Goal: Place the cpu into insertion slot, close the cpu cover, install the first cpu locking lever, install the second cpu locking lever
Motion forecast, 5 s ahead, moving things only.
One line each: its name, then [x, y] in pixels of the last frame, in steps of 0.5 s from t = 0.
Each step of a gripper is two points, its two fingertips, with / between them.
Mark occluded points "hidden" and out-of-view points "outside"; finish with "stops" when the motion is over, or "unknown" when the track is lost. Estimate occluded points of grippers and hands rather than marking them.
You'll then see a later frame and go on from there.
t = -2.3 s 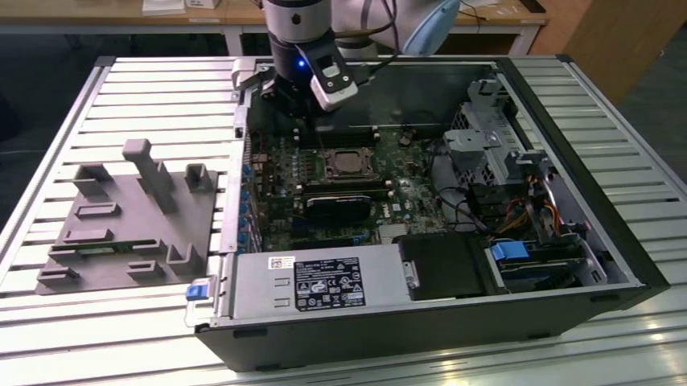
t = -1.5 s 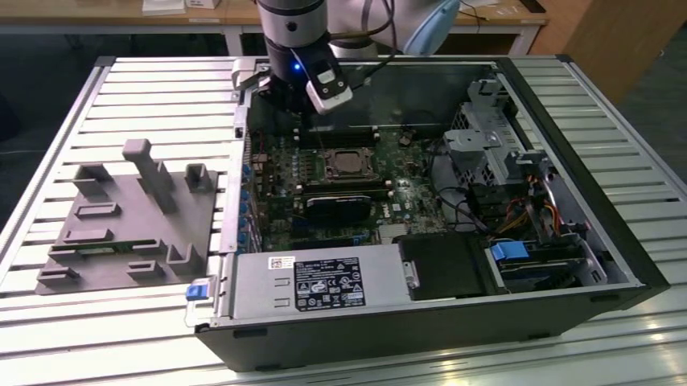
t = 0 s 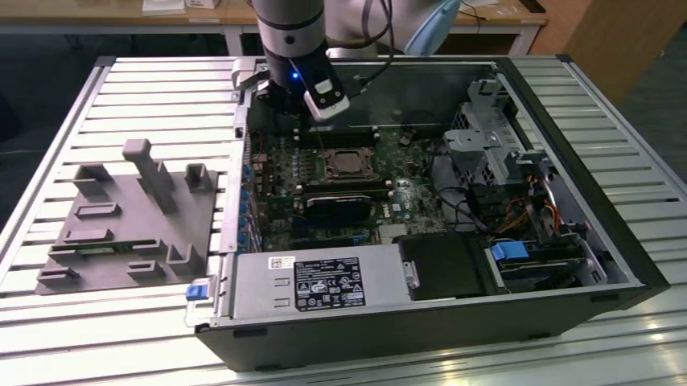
metal cpu locking lever: [320, 137] [320, 137] [320, 137] [322, 137] [327, 137] [331, 137] [334, 138] [337, 139] [340, 140] stops
gripper: [307, 129]/[307, 129] [307, 129]/[307, 129] [310, 129]/[309, 129] [314, 128]/[314, 128] [322, 128]/[321, 128] [330, 128]/[330, 128] [337, 127]/[337, 127] [343, 127]/[343, 127] stops

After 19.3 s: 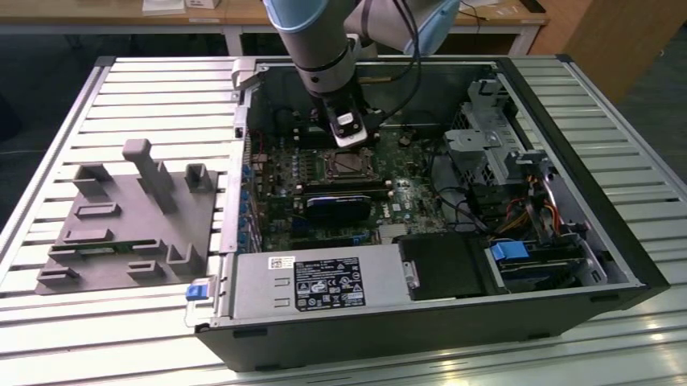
gripper: [356, 149]/[356, 149] [356, 149]/[356, 149] [356, 148]/[356, 148] [356, 144]/[356, 144] [357, 138]/[357, 138] [358, 135]/[357, 135] [358, 136]/[357, 136] [356, 139]/[356, 139] [354, 144]/[354, 144] [350, 147]/[350, 147] [346, 149]/[346, 149]

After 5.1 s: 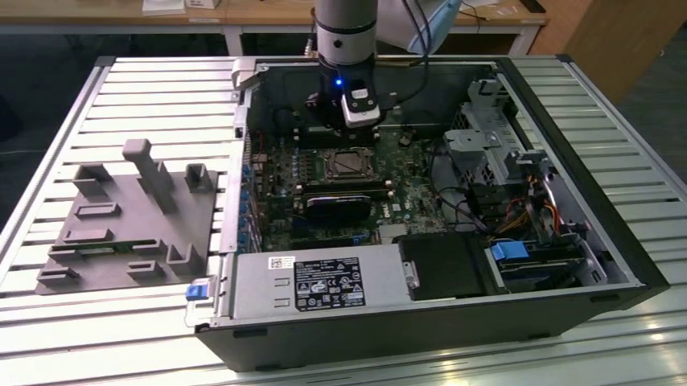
gripper: [345, 150]/[345, 149] [347, 151]/[347, 151] [349, 155]/[349, 155] [351, 159]/[351, 159] [352, 161]/[352, 161] [352, 162]/[352, 162] [352, 162]/[352, 162] [352, 161]/[351, 161] [352, 159]/[352, 159] stops

